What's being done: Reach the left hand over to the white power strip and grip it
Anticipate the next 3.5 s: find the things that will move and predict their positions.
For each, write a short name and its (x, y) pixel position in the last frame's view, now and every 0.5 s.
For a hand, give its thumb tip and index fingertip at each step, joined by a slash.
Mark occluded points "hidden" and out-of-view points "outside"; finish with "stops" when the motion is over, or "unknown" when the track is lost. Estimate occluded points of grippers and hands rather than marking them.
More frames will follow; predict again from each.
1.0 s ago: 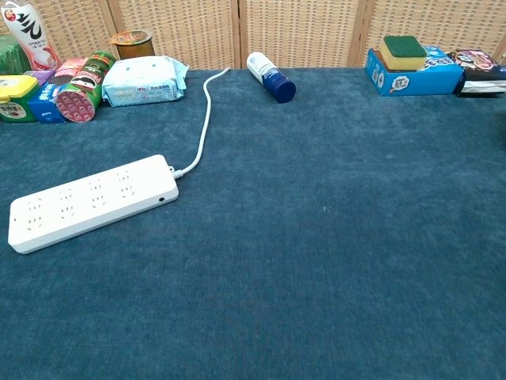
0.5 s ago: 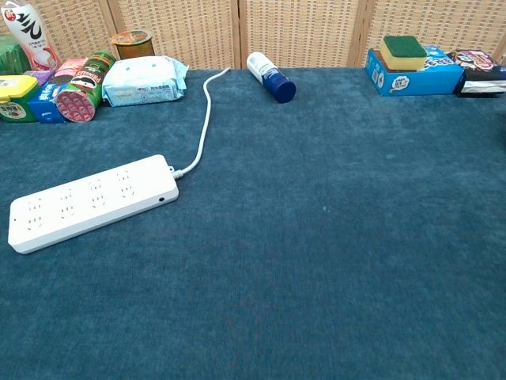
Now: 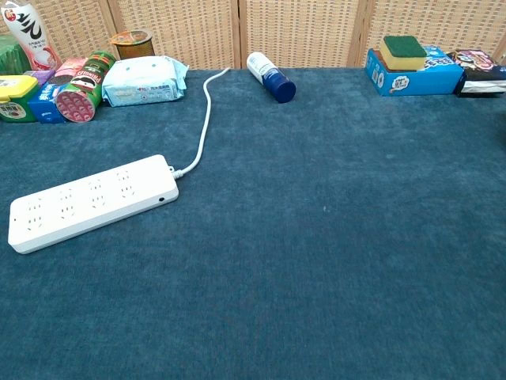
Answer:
left robot hand: outside (27, 125)/(44, 113) (88, 151)/(114, 139) (123, 173)/(143, 164) (129, 180)/(148, 171) (131, 184)/(150, 176) (129, 179)/(147, 167) (128, 158)/(145, 131)

